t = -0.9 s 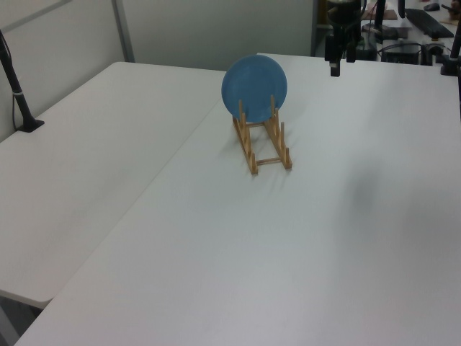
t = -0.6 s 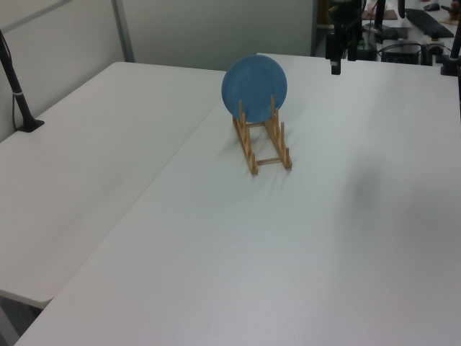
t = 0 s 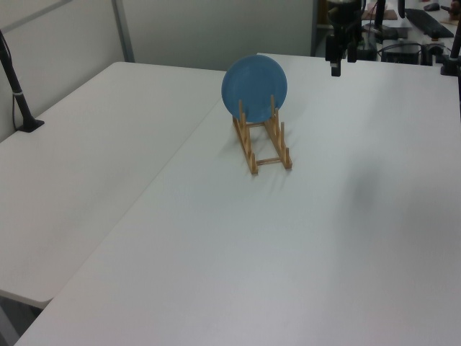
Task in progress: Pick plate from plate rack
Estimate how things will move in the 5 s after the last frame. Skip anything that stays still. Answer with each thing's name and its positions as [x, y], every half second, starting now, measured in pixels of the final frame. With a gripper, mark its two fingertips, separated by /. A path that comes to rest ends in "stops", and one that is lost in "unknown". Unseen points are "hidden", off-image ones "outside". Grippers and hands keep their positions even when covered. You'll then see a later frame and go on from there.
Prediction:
blue plate: [254, 89] [254, 89] [254, 89] [254, 89] [254, 89] [254, 87] [252, 77] [251, 52] [277, 66] [318, 92] [342, 134]
gripper: [351, 63]/[336, 76] [347, 62]/[335, 75] [316, 23]/[305, 40] [284, 37]/[276, 55] [269, 47]/[264, 63] [267, 54]/[265, 60] [264, 51]/[264, 52] [264, 14]/[264, 15] [280, 16]/[278, 17] [330, 72]/[329, 72] [349, 115]/[349, 115]

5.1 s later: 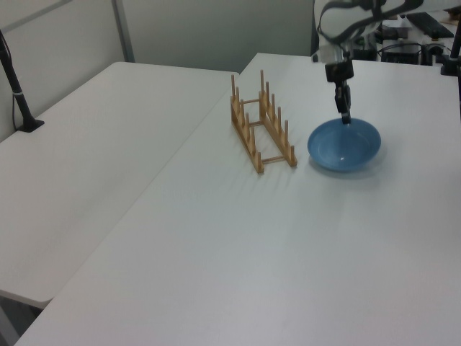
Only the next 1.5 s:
gripper: [348, 121]/[348, 122] [352, 129]/[351, 131] [354, 111]/[350, 121] [360, 64]/[353, 77]

